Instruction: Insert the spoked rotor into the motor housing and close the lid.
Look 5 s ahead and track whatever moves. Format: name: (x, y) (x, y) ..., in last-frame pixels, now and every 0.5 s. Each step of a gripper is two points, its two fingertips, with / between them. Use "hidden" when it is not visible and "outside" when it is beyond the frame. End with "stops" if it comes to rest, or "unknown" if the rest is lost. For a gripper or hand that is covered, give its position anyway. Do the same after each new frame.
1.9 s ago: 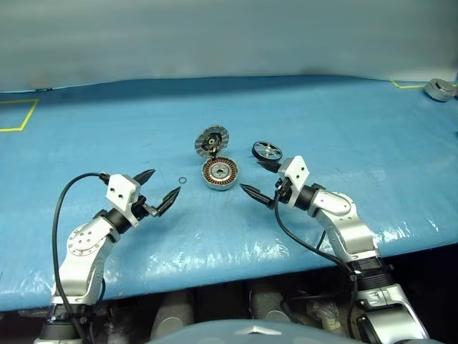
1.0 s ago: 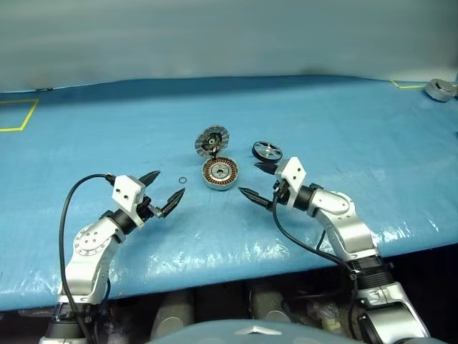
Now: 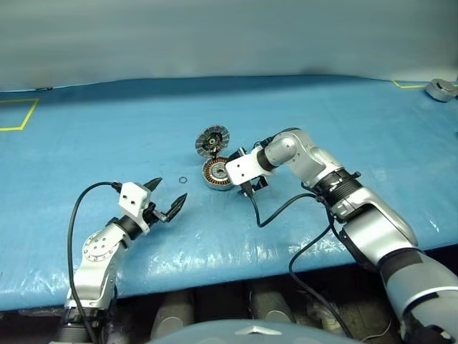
motor housing with copper coils: (220, 173) (220, 173) (218, 174) (212, 191) (206, 202) (203, 205) stops
round metal motor lid: (212, 141) (212, 141) (211, 143) (209, 157) (207, 168) stops
small dark ring washer: (182, 180) (182, 180) (182, 180) (182, 180) (182, 180) (182, 180) (182, 180) (182, 181) (182, 181) (188, 187) (198, 194)
left gripper: (162, 178)/(188, 193) (160, 179)/(186, 193) (157, 181)/(183, 194) (154, 179)/(180, 192) (152, 178)/(179, 191) (153, 177)/(179, 192) (160, 174)/(183, 188) (171, 176)/(186, 186) (183, 177)/(190, 184) (188, 183)/(194, 189) (198, 189)/(202, 196)
right gripper: (225, 162)/(235, 189) (222, 163)/(231, 190) (222, 171)/(228, 187) (217, 188)/(220, 205) (210, 201)/(211, 218) (206, 193)/(200, 217) (223, 183)/(211, 207) (248, 182)/(233, 205) (273, 181)/(255, 203) (272, 184)/(255, 206) (263, 189)/(248, 214)

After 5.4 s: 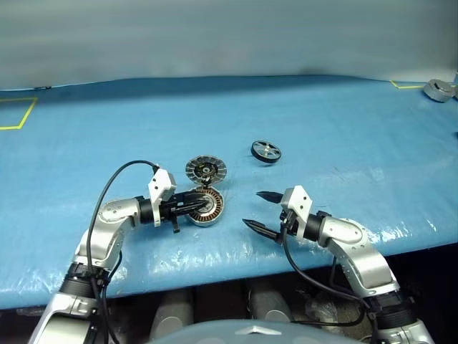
left gripper: (205, 195)/(209, 202) (206, 196)/(210, 204) (204, 193)/(210, 206) (205, 194)/(210, 206) (207, 197)/(209, 202) (204, 192)/(211, 203) (205, 191)/(210, 199) (204, 191)/(206, 194) stops

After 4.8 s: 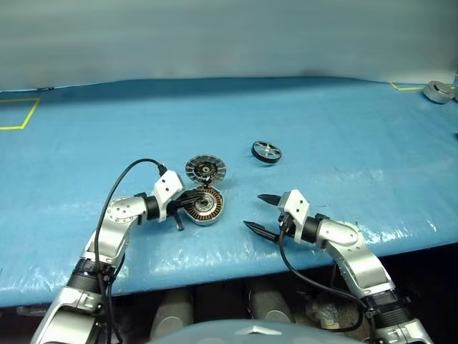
left gripper: (203, 192)/(205, 195) (210, 188)/(211, 191) (205, 201)/(206, 204) (210, 199)/(211, 201) (209, 197)/(211, 200) (208, 196)/(210, 199) (208, 196)/(209, 199) (206, 197)/(207, 200) stops

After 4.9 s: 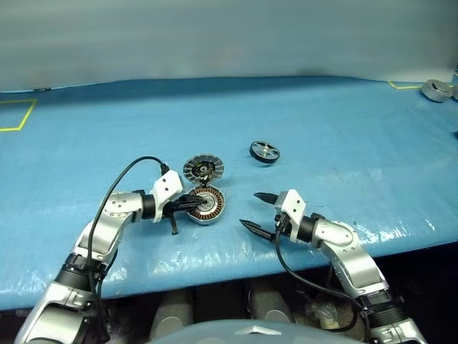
left gripper: (205, 199)/(207, 202) (206, 199)/(208, 202) (203, 198)/(205, 201) (195, 202)/(197, 205) (192, 202)/(193, 205) stops
right gripper: (253, 194)/(239, 219) (253, 193)/(238, 219) (251, 193)/(237, 218) (284, 147)/(264, 167) (279, 141)/(266, 150) (271, 148)/(261, 157) (272, 149)/(265, 157) (271, 149)/(265, 156) (268, 151)/(263, 158) (266, 152)/(261, 160) (264, 153)/(259, 161)

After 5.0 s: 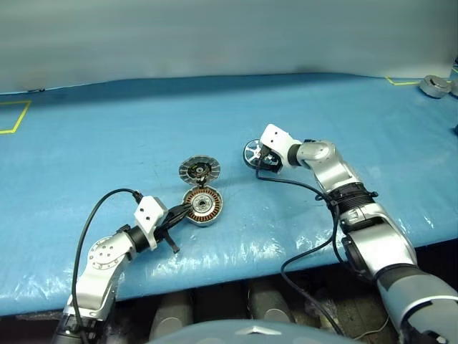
spoked rotor: (258, 154) (259, 155) (259, 155) (257, 156) (260, 155) (247, 157) (250, 158) (251, 160) (248, 161) (254, 154) (223, 183)
left gripper: (191, 204)/(192, 206) (191, 204)/(192, 206) (191, 204)/(192, 207) (190, 204)/(192, 207) (190, 203)/(191, 206) (189, 201)/(190, 204) (185, 200)/(187, 203) (184, 201)/(185, 204) (184, 200)/(185, 203) (183, 199)/(184, 201) (184, 203)/(185, 206)
right gripper: (264, 153)/(259, 161) (263, 155)/(259, 162) (262, 156)/(258, 161) (260, 157)/(257, 162) (266, 149)/(259, 158) (265, 150)/(257, 161) (259, 153)/(255, 162) (261, 160)/(258, 166) (255, 163)/(254, 166) (260, 160)/(258, 163) (233, 186)/(231, 191)

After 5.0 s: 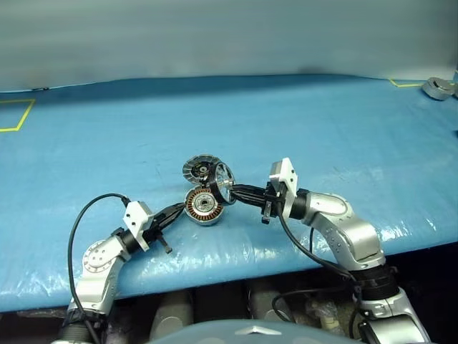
round metal motor lid: (203, 169) (203, 169) (203, 169) (203, 169) (203, 169) (203, 169) (203, 169) (203, 170) (204, 173) (205, 202) (205, 202)
spoked rotor: (223, 183) (211, 191) (208, 199) (207, 199) (204, 203) (204, 203) (204, 203) (204, 203) (204, 203) hidden hidden
left gripper: (184, 203)/(185, 206) (185, 202)/(186, 205) (185, 202)/(186, 205) (185, 202)/(186, 205) (184, 202)/(185, 205) (184, 202)/(185, 205) (184, 204)/(185, 207) (181, 205)/(182, 207) (176, 207)/(177, 209) (164, 199)/(166, 201) (175, 199)/(176, 201)
right gripper: (233, 186)/(231, 191) (221, 193)/(220, 197) (218, 199)/(217, 204) (216, 196)/(214, 209) (210, 197)/(209, 210) (200, 200)/(200, 203) (211, 193)/(210, 195) (245, 152)/(244, 154) (200, 152)/(199, 154) (204, 205)/(204, 208) (203, 193)/(202, 196)

